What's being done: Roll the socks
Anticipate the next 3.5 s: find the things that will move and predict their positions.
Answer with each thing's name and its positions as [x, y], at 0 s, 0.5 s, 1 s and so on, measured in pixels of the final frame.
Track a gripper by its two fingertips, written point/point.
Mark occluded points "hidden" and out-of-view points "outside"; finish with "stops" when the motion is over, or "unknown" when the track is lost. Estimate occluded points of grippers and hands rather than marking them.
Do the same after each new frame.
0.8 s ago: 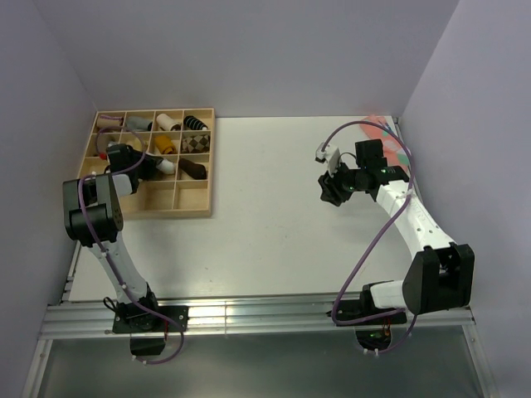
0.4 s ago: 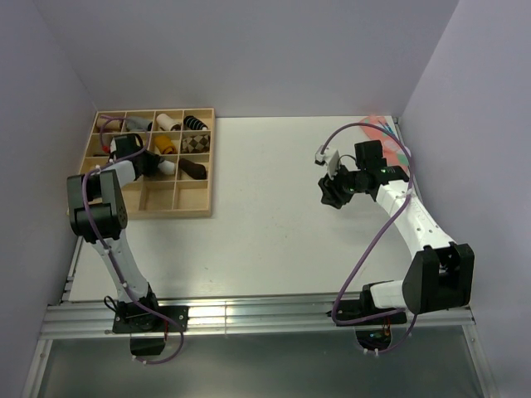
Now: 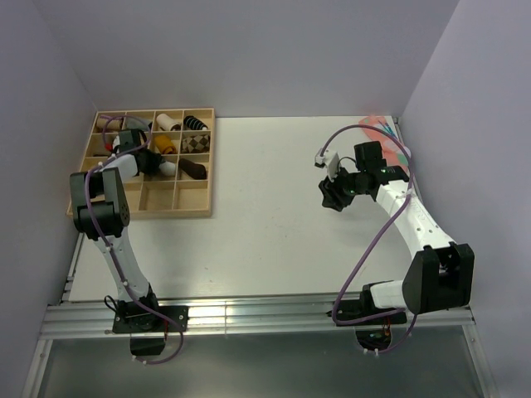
robot's left gripper: [160, 169]/[163, 163] [159, 172]/[161, 167] [157, 178]/[161, 169] [152, 179]/[159, 165] [150, 175]/[159, 160] [141, 166]/[152, 148] [178, 152]/[202, 134] [230, 174]/[258, 169]
robot's right gripper: [323, 204]/[329, 194] [326, 205]/[332, 195] [327, 206]/[333, 196] [328, 206]/[334, 196] [328, 207]/[334, 197] [327, 206]/[334, 195] [327, 194]/[341, 179] [334, 178]/[357, 164]

